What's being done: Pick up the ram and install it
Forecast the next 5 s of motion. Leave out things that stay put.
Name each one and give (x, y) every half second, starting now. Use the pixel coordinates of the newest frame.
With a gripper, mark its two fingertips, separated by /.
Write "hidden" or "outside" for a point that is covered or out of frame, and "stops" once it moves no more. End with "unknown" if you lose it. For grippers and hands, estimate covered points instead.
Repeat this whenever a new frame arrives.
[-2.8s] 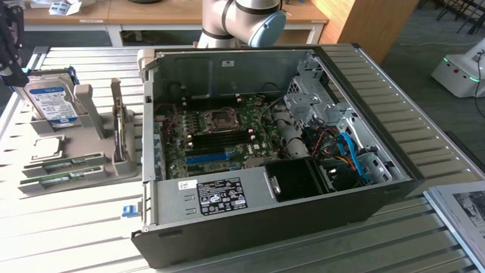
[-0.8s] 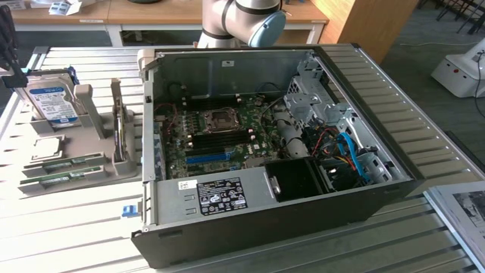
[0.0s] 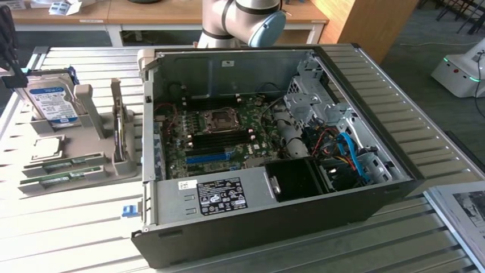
black two-finger gripper: (16, 87)/(17, 84) (17, 89)/(19, 86) (18, 91)/(20, 88) (19, 93)/(21, 90) (21, 94)/(22, 91) (22, 97)/(24, 94) (24, 99)/(26, 96) (26, 101)/(27, 98) stops

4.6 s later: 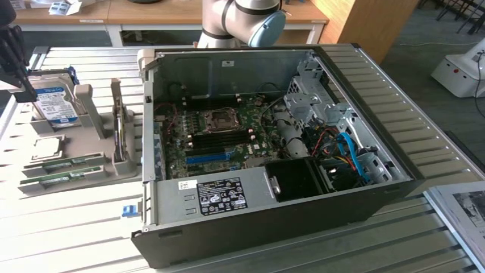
black two-finger gripper: (27, 102)/(28, 99) (26, 105)/(27, 102) (25, 107)/(26, 104) (24, 109)/(25, 106) (23, 111)/(24, 108) (23, 112)/(25, 109) (24, 114)/(25, 110) (24, 115)/(26, 112) (25, 116)/(26, 113) (27, 118)/(29, 115) (30, 121)/(31, 118)

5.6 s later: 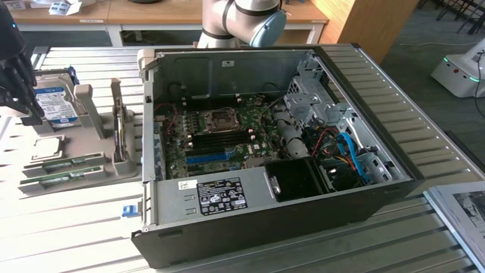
black two-finger gripper: (33, 125)/(34, 122) (34, 128)/(36, 125) (37, 130)/(38, 127) (39, 133)/(40, 130) (41, 137)/(43, 133) (43, 140)/(45, 136) (45, 142)/(46, 139) (46, 144)/(48, 141) (48, 146)/(49, 143) (49, 147)/(50, 144) (51, 149)/(52, 146)

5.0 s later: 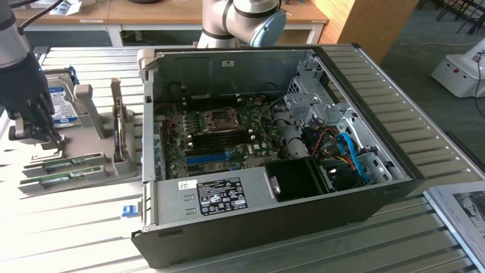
black two-finger gripper: (51, 149)/(52, 146) (51, 151)/(52, 148) (52, 152)/(53, 149) (54, 154)/(54, 151) (55, 155)/(56, 152) (57, 157)/(57, 154) (58, 158)/(58, 155) (58, 159)/(59, 156) (58, 160)/(59, 157) (58, 162)/(59, 159) (57, 164)/(58, 161)

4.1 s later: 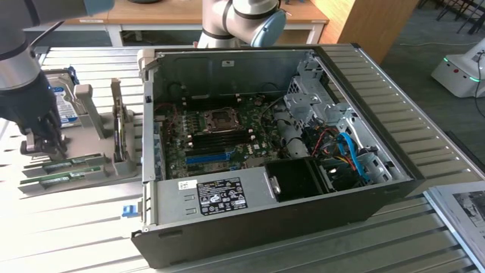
black two-finger gripper: (58, 160)/(59, 157) (58, 162)/(58, 159) (57, 164)/(58, 161) (56, 166)/(57, 163) (56, 168)/(56, 165) (56, 169)/(56, 166) (56, 170)/(57, 167) (57, 170)/(57, 167) stops

